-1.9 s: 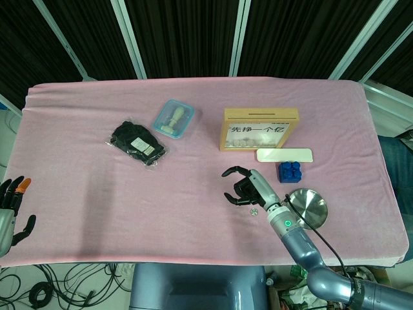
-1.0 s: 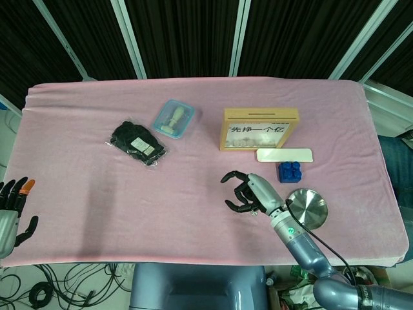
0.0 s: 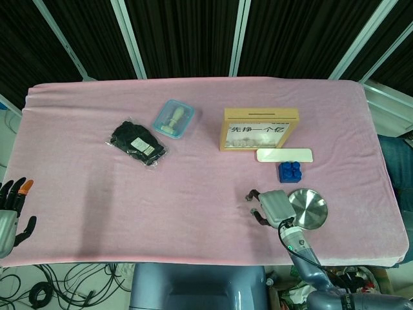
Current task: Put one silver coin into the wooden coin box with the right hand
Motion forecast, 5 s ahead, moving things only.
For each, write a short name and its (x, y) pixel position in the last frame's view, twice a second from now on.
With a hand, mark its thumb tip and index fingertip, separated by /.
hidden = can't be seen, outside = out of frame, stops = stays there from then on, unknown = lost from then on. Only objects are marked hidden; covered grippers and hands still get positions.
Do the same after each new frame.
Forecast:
right robot hand: (253, 211)/(248, 198) (252, 207)/(248, 197) (250, 204)/(248, 194) (250, 205)/(248, 198) (250, 205)/(248, 198) (250, 205)/(248, 198) (249, 204)/(248, 197) (248, 201)/(247, 196) (248, 199)/(248, 196) stops

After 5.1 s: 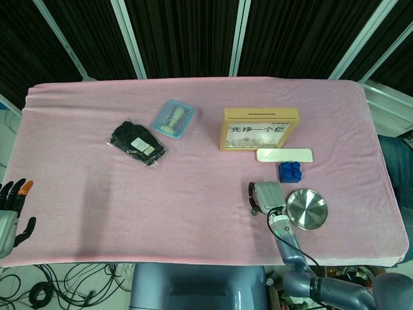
silver coin: (251, 197) (251, 197) (250, 190) (256, 155) (246, 119) (247, 110) (253, 108) (258, 110) (261, 111) (263, 112) (264, 113)
left robot hand: (34, 218)/(32, 181) (34, 218)/(32, 182) (34, 218)/(31, 182) (34, 217)/(30, 180) (32, 216)/(28, 179) (31, 215)/(26, 179) stops
right robot hand: (250, 198)/(250, 196) (250, 198)/(250, 196) (249, 192)/(249, 188) (255, 156)/(256, 153) (245, 121)/(245, 118) (246, 110)/(247, 108) (252, 108)/(253, 106) (257, 111)/(258, 108) (260, 111)/(261, 109) (262, 113)/(263, 110) (263, 114)/(264, 111)

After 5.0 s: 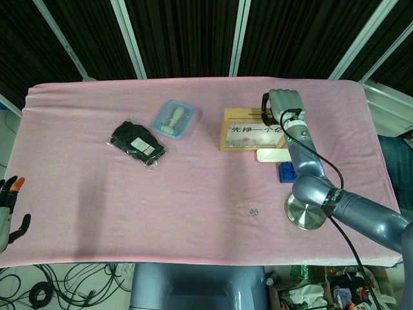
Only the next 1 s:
right robot hand: (263, 114)/(264, 111) (264, 113)/(262, 107) (277, 138)/(274, 120)

